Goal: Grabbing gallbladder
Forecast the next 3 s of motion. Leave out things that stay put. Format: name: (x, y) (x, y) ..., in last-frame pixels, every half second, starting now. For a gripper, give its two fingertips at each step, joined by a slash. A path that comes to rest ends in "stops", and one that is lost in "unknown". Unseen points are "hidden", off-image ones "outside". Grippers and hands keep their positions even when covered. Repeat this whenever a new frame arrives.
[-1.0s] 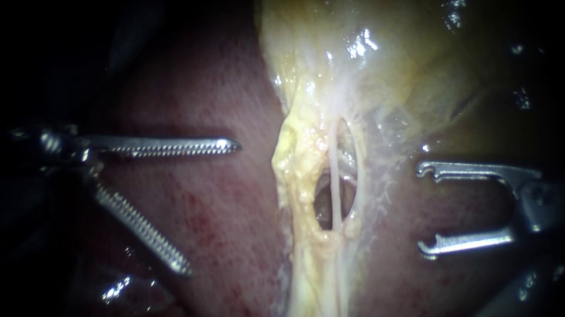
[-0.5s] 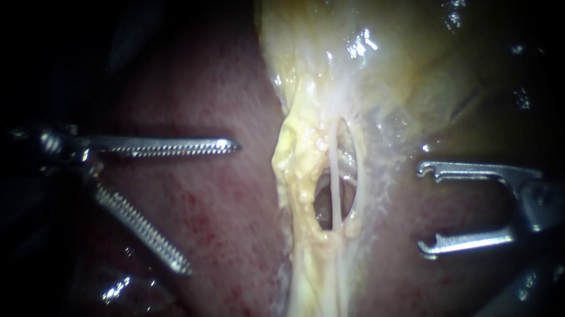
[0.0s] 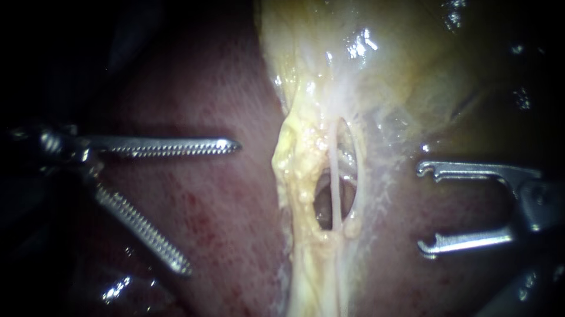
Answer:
left gripper: (239, 145)/(189, 273) (246, 136)/(201, 264) (256, 124)/(229, 236) (267, 110)/(267, 195) (285, 125)/(288, 173) (303, 140)/(309, 150) (299, 138)/(305, 147)

